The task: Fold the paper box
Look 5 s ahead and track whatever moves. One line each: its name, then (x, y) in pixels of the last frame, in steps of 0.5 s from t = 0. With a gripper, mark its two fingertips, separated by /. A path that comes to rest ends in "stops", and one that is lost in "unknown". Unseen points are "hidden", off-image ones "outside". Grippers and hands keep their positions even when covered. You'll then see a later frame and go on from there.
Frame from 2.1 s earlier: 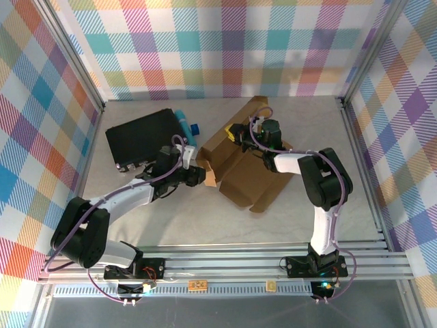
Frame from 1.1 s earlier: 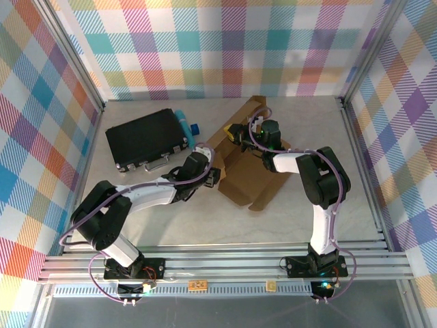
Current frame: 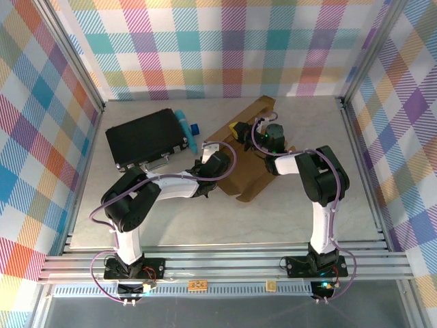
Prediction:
brown cardboard box: (249, 148) (248, 147) (248, 147) (248, 147) (253, 144) (255, 156) (253, 164) (253, 165) (254, 164) (253, 164) (250, 164)
robot's left gripper: (206, 158)/(210, 158) (207, 156)/(208, 156) (207, 154)/(207, 154) (203, 143)/(204, 143) (203, 134)/(204, 134) (204, 144)/(205, 144) (203, 149)/(203, 149) (203, 147)/(204, 147) (204, 147)/(205, 147) (203, 147)/(204, 147) (202, 144)/(202, 144)
robot's right gripper: (230, 126)/(230, 127) (231, 125)/(231, 125) (233, 122)/(232, 127) (267, 89)/(271, 104) (293, 91)/(302, 104) (290, 86)/(299, 95) (284, 91)/(294, 99) (276, 99)/(287, 108) (273, 105)/(278, 110) (278, 104)/(287, 114) (287, 142)/(294, 148)

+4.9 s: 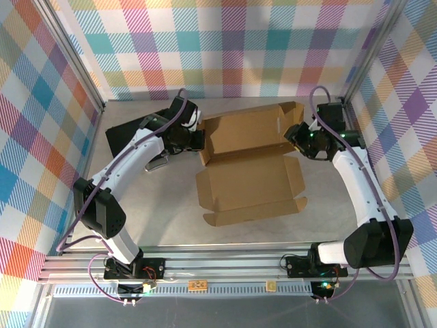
brown cardboard box: (250, 164) (250, 163) (249, 162) (249, 162) (250, 162) (251, 161) (251, 161) (252, 160) (252, 157) (253, 153) (252, 153)
robot's right gripper: (287, 136)/(294, 143) (287, 140)/(296, 147) (287, 142)/(298, 149) (287, 142)/(288, 142) (277, 143)/(277, 143) (267, 148)/(268, 148) (244, 153)/(254, 146) (293, 101)/(312, 102) (314, 96)/(322, 104) (299, 99)/(300, 107) (288, 106)/(288, 113)

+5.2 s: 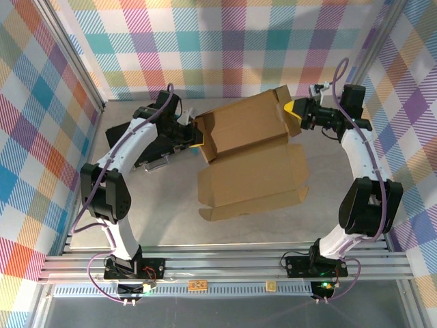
brown cardboard box: (251, 153) (251, 154) (251, 155) (251, 155) (250, 155) (249, 155) (250, 154) (250, 152) (245, 154) (240, 160) (239, 166)
robot's left gripper: (202, 143)/(203, 143) (202, 143)/(203, 143) (202, 143)/(203, 143) (202, 143)/(202, 143) (201, 143)/(201, 143) (200, 144)/(200, 144) (201, 142)/(201, 142) (200, 141)/(201, 141) (197, 140)/(197, 140) (193, 147)/(193, 147) (195, 157)/(195, 157)
robot's right gripper: (285, 108)/(286, 114) (285, 103)/(286, 109) (281, 109)/(285, 112) (273, 113)/(281, 113) (270, 118)/(278, 116) (276, 116)/(277, 116) (275, 115)/(279, 113) (277, 112)/(278, 112) (275, 113)/(276, 113) (268, 120)/(270, 120) (264, 129)/(265, 129)

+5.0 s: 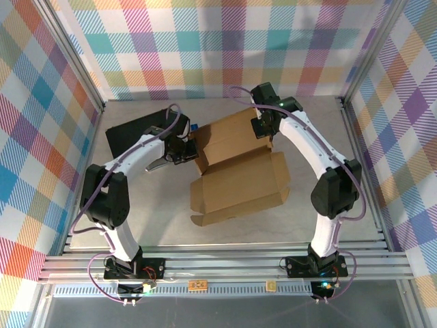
brown cardboard box: (239, 166) (236, 168) (236, 168) (236, 169) (237, 171) (238, 171) (239, 171) (242, 173) (246, 175) stops
robot's left gripper: (195, 157)/(195, 157) (195, 159)/(198, 158) (197, 157)/(198, 157) (194, 158)/(195, 158) (195, 166)/(202, 163) (199, 167)/(199, 166) (198, 163)/(198, 162) (194, 164)/(201, 162) (193, 138)/(208, 137) (209, 135)/(222, 142) (216, 137)/(216, 137)
robot's right gripper: (264, 129)/(265, 129) (261, 135)/(262, 134) (262, 136)/(263, 136) (260, 136)/(261, 136) (262, 137)/(263, 137) (263, 138)/(264, 137) (265, 136)/(266, 136) (264, 136)/(265, 136) (264, 136)/(265, 136) (258, 136)/(259, 135) (253, 134)/(262, 128)

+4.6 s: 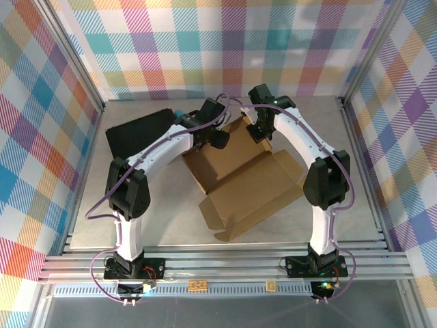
brown cardboard box: (243, 176) (247, 173) (251, 170) (255, 167) (254, 169) (253, 170) (253, 172) (253, 172) (256, 173) stops
robot's left gripper: (212, 134)/(223, 140) (215, 138)/(215, 138) (211, 141)/(211, 141) (209, 140)/(209, 141) (210, 141)/(210, 141) (212, 141)/(212, 141) (214, 140)/(215, 140) (209, 137)/(220, 143) (191, 125)/(205, 120) (212, 132)/(216, 121) (188, 190)/(200, 178)
robot's right gripper: (257, 135)/(258, 135) (251, 127)/(265, 121) (296, 130)/(311, 137) (273, 103)/(281, 111) (262, 122)/(271, 117) (246, 129)/(251, 121) (246, 128)/(248, 126) (248, 126)/(249, 125) (249, 136)/(250, 135) (245, 130)/(246, 129) (250, 130)/(250, 129)

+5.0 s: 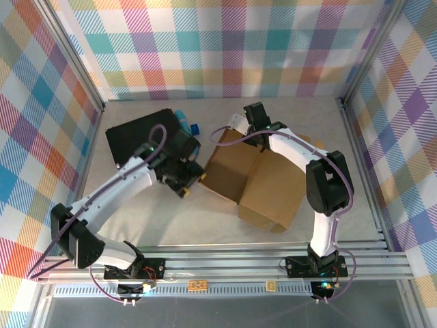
brown cardboard box: (257, 176) (256, 180) (255, 183) (255, 187) (249, 196) (250, 200) (251, 201) (250, 203) (249, 202) (248, 198) (247, 196)
robot's left gripper: (188, 189)/(200, 177) (212, 198)/(220, 189) (217, 198)/(218, 198) (209, 200)/(209, 199) (199, 199)/(200, 199) stops
robot's right gripper: (250, 130)/(250, 129) (252, 134)/(252, 133) (253, 136)/(253, 135) (251, 147)/(253, 144) (246, 152)/(253, 147) (257, 158)/(264, 156) (268, 161)/(275, 162) (266, 166)/(271, 167) (267, 171)/(270, 172) (265, 173)/(268, 173) (264, 173)/(265, 173)

